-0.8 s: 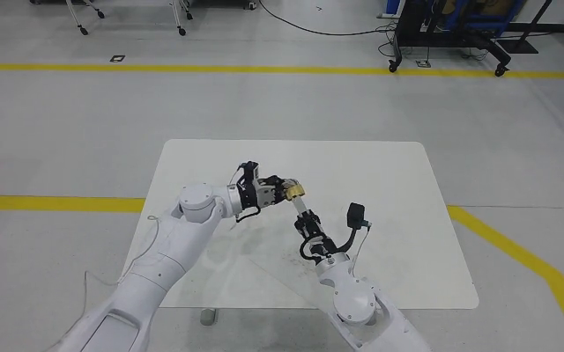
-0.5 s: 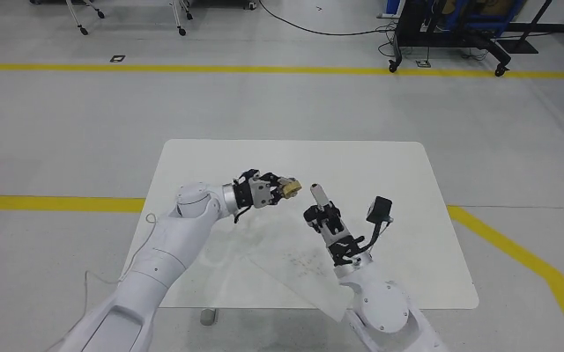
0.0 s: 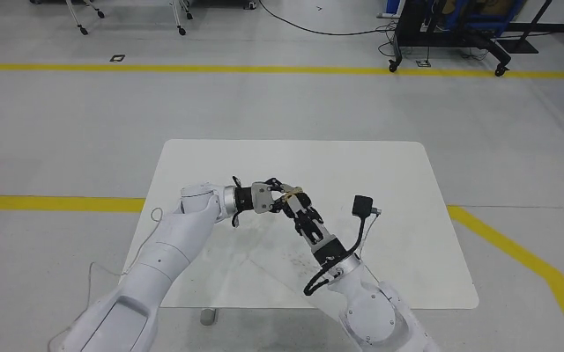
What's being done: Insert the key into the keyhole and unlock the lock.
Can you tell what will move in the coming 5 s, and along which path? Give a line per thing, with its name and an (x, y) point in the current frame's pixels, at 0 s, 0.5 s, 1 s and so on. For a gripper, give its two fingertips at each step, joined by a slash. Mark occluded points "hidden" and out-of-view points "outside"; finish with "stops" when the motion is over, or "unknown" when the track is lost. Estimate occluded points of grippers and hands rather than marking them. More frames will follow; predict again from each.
brass padlock: (292, 191) (293, 190) (294, 188) (294, 189) (294, 188) (293, 187) (293, 183) (292, 181) (292, 183) (292, 189) (295, 212)
small silver key: hidden hidden (299, 199) (299, 200) (299, 200) (299, 199) (299, 196) (296, 196) (294, 198) (293, 204) (298, 227)
robot's left gripper: (302, 190)/(302, 189) (302, 189)/(302, 188) (302, 180)/(302, 180) (303, 184)/(303, 184) (304, 185)/(304, 185) (302, 181)/(302, 181) (299, 174)/(299, 174) stops
robot's right gripper: (288, 195)/(289, 196) (293, 190)/(293, 191) (291, 200)/(283, 220) (296, 194)/(288, 210) (297, 199)/(296, 200) (297, 196)/(296, 197) (309, 193)/(305, 203) (299, 194)/(298, 199) (297, 193)/(297, 193) (293, 199)/(293, 199) (301, 195)/(301, 196)

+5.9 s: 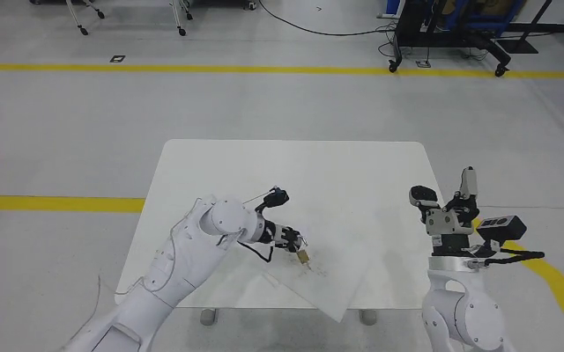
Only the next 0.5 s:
robot's left gripper: (304, 242)/(304, 242) (280, 240)/(311, 236)

